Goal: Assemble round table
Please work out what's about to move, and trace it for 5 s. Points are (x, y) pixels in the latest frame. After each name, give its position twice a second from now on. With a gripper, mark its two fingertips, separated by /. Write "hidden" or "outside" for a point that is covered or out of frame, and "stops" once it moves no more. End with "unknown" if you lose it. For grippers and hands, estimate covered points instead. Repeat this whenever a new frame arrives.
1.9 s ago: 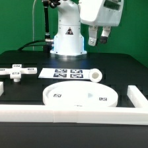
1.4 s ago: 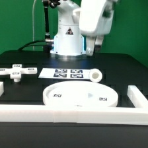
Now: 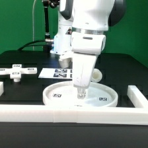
white round tabletop: (80, 96) (80, 97) (80, 97) (88, 97) (94, 98) (95, 98) stops
gripper: (81, 98)/(83, 89) (79, 98)/(81, 90) (80, 97)/(81, 91) (85, 98)/(86, 92) (95, 98)/(96, 93) (95, 99)/(96, 93) (91, 90)/(94, 82) (86, 72)/(93, 68) (85, 72)/(95, 68) (81, 70)/(101, 69) (82, 70)/(104, 69)

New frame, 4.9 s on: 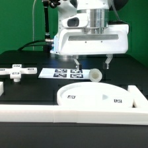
white cylindrical table leg: (95, 75) (95, 75) (95, 75) (95, 75) (95, 75) (95, 75) (96, 73) (97, 66) (99, 55) (98, 62) (96, 65)
gripper: (82, 70)/(103, 69) (84, 72)/(106, 72) (84, 72)/(104, 72) (85, 72)/(105, 73) (85, 75)/(105, 76) (85, 78)/(104, 79) (89, 78)/(101, 79) (90, 64)/(103, 63) (92, 58)/(106, 57) (91, 63)/(105, 61) (89, 66)/(105, 64)

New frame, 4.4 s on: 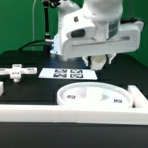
white cylindrical table leg: (98, 62) (96, 65) (94, 68) (93, 71) (95, 71) (97, 71) (98, 73) (97, 75) (96, 77) stops
gripper: (90, 65)/(105, 63) (90, 65)/(105, 64) (91, 64)/(107, 63) (85, 65)/(101, 66) (89, 65)/(105, 65) (89, 64)/(105, 65) (92, 65)/(107, 65) (91, 72)/(106, 72) (90, 73)/(105, 74) (83, 70)/(107, 71) (82, 66)/(107, 66)

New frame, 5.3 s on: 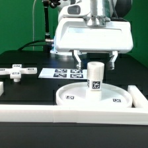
white cylindrical table leg: (95, 77) (95, 77) (95, 77) (95, 77) (95, 77) (96, 77) (96, 77) (98, 77) (99, 77) (96, 77) (96, 77)
gripper: (83, 69)/(107, 69) (87, 73)/(111, 70) (83, 72)/(107, 69) (84, 72)/(104, 70) (87, 72)/(102, 70) (88, 70)/(103, 71) (90, 70)/(103, 72) (95, 69)/(104, 73) (98, 70)/(101, 74) (96, 70)/(107, 75) (91, 71)/(111, 74)

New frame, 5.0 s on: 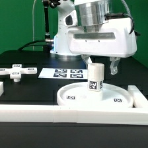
gripper: (91, 71)/(111, 74) (86, 72)/(112, 71) (85, 74)/(111, 71) (92, 78)/(109, 72) (92, 79)/(102, 72) (98, 80)/(98, 72) (98, 82)/(91, 73) (96, 80)/(92, 75) (93, 80)/(94, 75) (90, 80)/(96, 76) (86, 79)/(99, 77)

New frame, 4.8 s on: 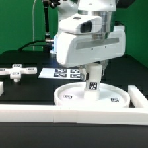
white round tabletop: (92, 97) (94, 97) (95, 97) stops
white cylindrical table leg: (93, 77) (95, 77) (96, 77) stops
gripper: (87, 80)/(98, 76) (87, 79)/(102, 77) (88, 78)/(104, 78) (90, 77)/(104, 79) (92, 77)/(103, 80) (96, 76)/(100, 81) (99, 77)/(96, 81) (104, 75)/(103, 82) (98, 76)/(108, 81) (93, 76)/(115, 78) (90, 77)/(115, 77)

